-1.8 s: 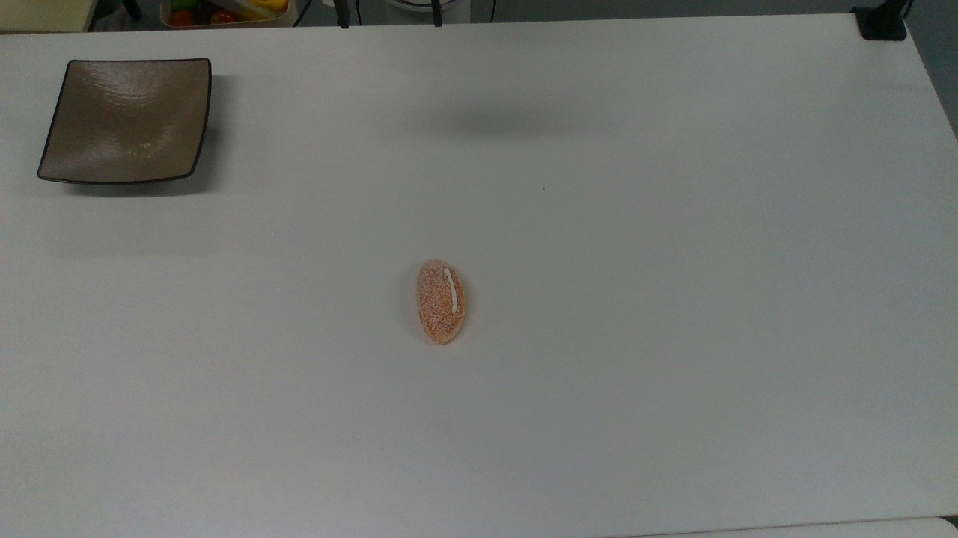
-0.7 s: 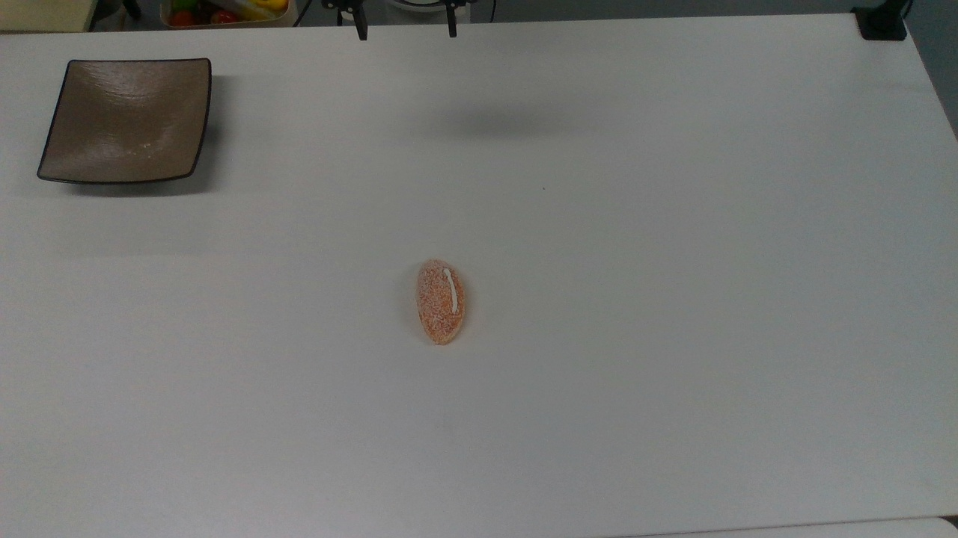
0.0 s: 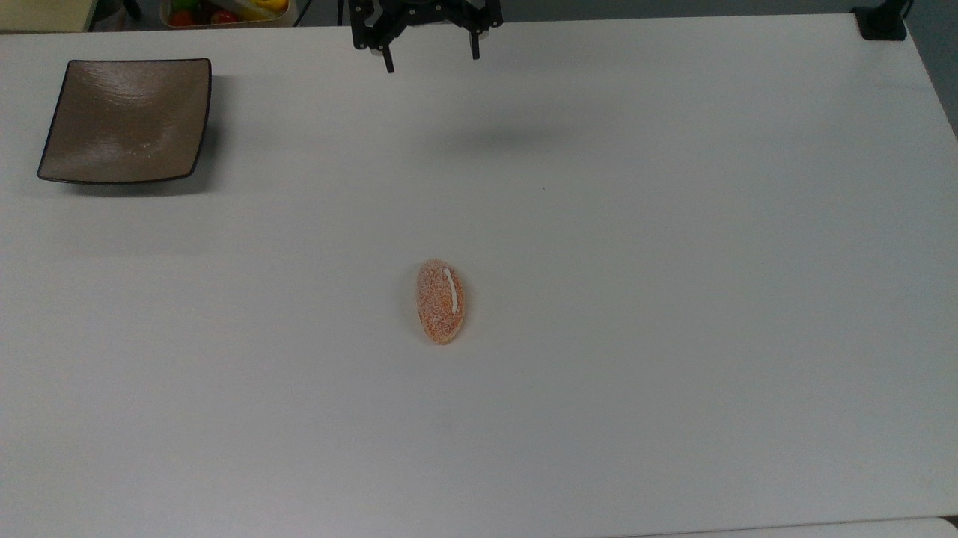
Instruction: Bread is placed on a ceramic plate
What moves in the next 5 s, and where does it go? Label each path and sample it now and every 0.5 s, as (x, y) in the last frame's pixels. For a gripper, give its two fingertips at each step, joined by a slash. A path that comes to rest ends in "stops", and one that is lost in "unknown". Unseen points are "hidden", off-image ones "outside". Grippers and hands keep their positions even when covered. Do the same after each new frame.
oval sesame bread roll: (442, 302) (442, 302) (442, 302) (442, 302) (442, 302) (442, 302) (438, 303) (433, 306) (433, 300) (425, 245) (394, 139)
black two-finger gripper: (391, 72)/(476, 58) (396, 151)/(479, 135) (402, 218)/(482, 202) (408, 259)/(484, 244) (408, 280)/(480, 266) (400, 297)/(472, 284) (397, 305)/(466, 294) (408, 309)/(458, 300) (419, 299)/(448, 295) (414, 241)/(438, 239) (382, 128)/(408, 133)

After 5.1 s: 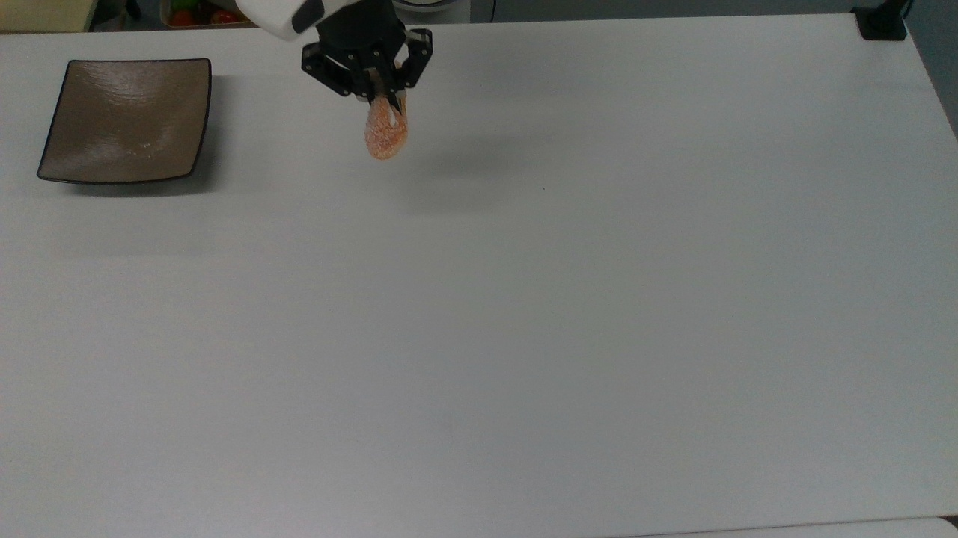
oval sesame bread roll: (385, 117) (292, 52) (205, 40) (154, 81) (125, 112) (132, 117) (141, 120) stops
black two-finger gripper: (373, 105)/(400, 112) (274, 35)/(306, 46) (184, 23)/(218, 32) (135, 67)/(167, 75) (108, 101)/(136, 108) (116, 108)/(144, 113) (119, 113)/(156, 112) (102, 118)/(167, 96) (91, 73)/(163, 49) outside outside

